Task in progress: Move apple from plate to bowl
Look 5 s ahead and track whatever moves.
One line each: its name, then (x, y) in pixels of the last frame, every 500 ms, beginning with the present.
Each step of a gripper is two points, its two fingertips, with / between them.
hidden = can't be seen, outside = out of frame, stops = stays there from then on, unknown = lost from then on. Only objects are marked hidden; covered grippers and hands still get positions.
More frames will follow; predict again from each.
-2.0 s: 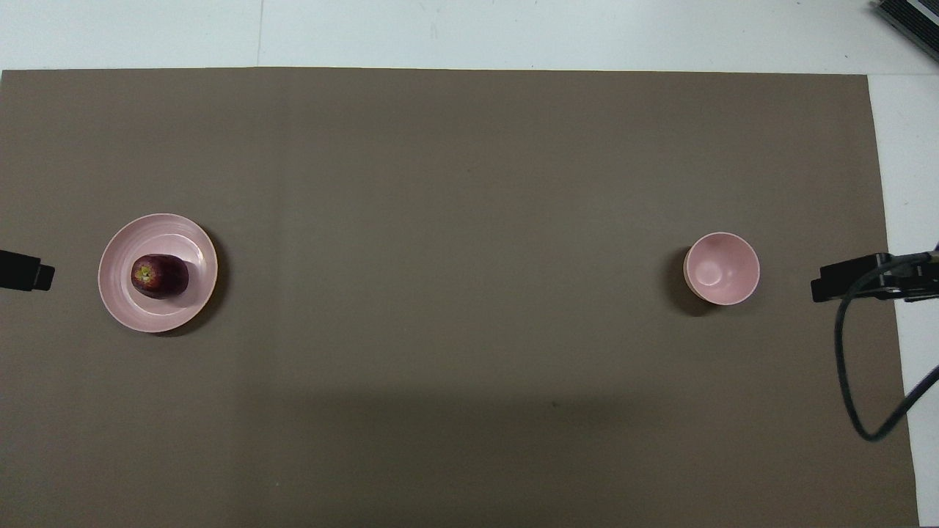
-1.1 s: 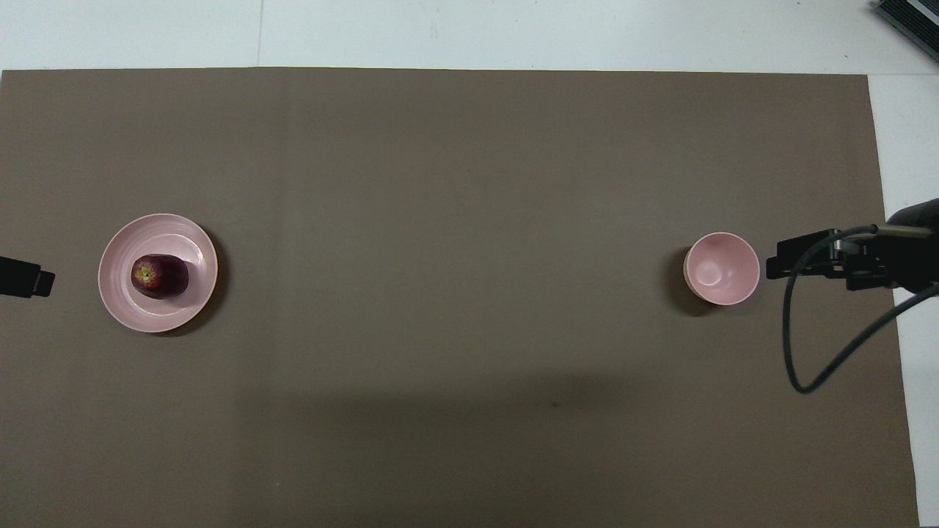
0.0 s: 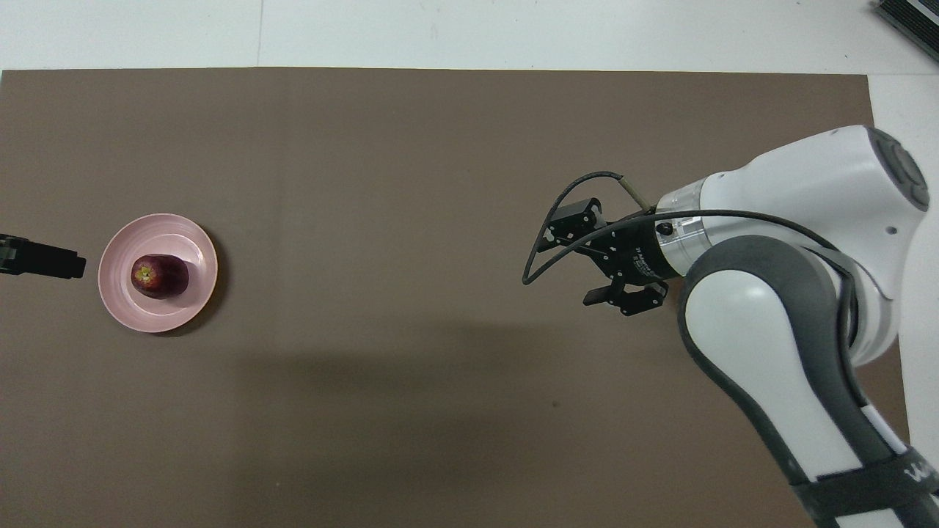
dark red apple: (160, 276) (160, 276) (160, 276) (160, 276) (172, 274) (206, 268) (260, 275) (315, 289) (345, 298) (372, 304) (376, 305)
left gripper: (84, 267)/(72, 267) (98, 263)/(88, 264) (168, 264)/(158, 270) (178, 271)/(170, 275) (188, 270)/(181, 273) (217, 265)/(208, 267) (270, 271)/(261, 273) (323, 284)/(315, 285) (350, 291)/(343, 293) (370, 293)/(364, 297) (376, 294)/(369, 298)
right gripper: (538, 246)/(584, 301) (527, 249)/(570, 305) (486, 244)/(505, 315) (461, 253)/(474, 322) (444, 248)/(451, 319) (438, 236)/(441, 312) (418, 239)/(417, 318) (396, 254)/(393, 334) (384, 264)/(382, 342) (376, 269)/(371, 343) (376, 276)/(370, 337)

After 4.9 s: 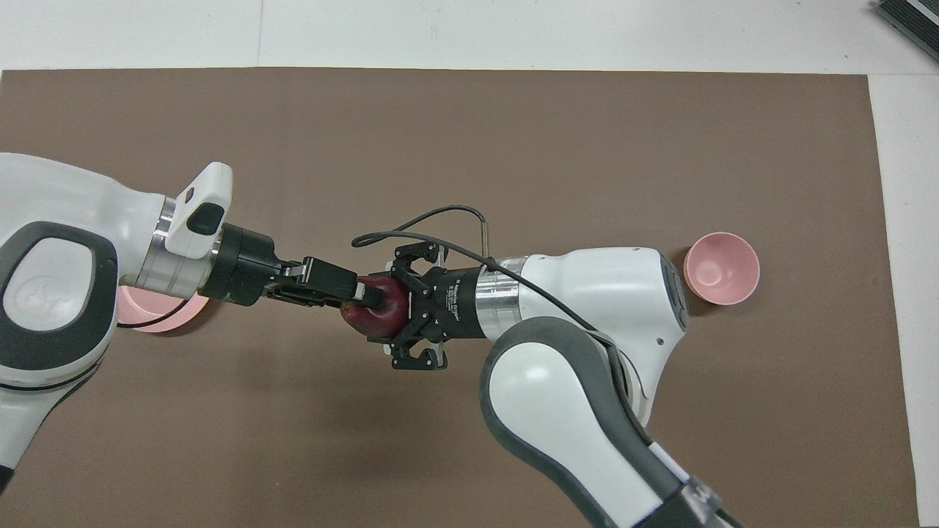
dark red apple: (376, 305) (376, 305) (408, 302) (494, 314) (596, 303) (709, 277) (718, 268) stops
left gripper: (377, 295)/(370, 298) (374, 293)/(368, 298) (352, 306)/(340, 305) (318, 322)/(309, 317) (281, 298)/(272, 295) (208, 240)/(197, 240) (140, 214)/(128, 216) (84, 231)/(71, 230) (68, 243)/(56, 240) stops
right gripper: (376, 276)/(370, 337) (376, 276)/(371, 337) (401, 273)/(406, 332) (477, 289)/(501, 336) (576, 284)/(601, 321) (691, 263)/(713, 295) (702, 254)/(723, 286) (703, 255)/(722, 287) (701, 251)/(722, 289) (721, 226)/(751, 254) (794, 227)/(830, 242)

